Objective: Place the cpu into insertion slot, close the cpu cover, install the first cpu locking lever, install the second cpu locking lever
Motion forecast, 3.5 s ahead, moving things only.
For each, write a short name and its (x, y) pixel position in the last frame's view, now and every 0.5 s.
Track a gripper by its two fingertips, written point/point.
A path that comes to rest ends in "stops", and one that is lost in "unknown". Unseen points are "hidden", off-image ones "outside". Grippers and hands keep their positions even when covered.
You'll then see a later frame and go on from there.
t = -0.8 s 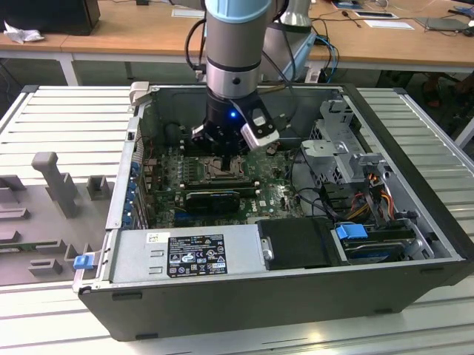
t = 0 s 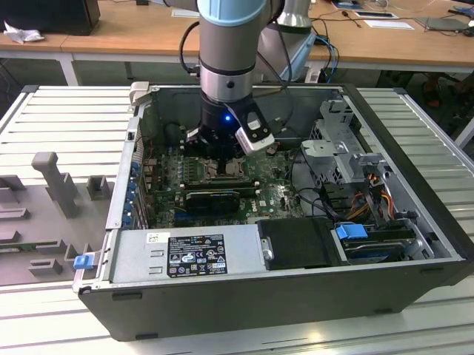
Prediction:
gripper: (220, 173)/(220, 173) (217, 176)/(217, 176) (216, 179)/(215, 179) (213, 180)/(213, 180) (207, 181)/(207, 181) stops

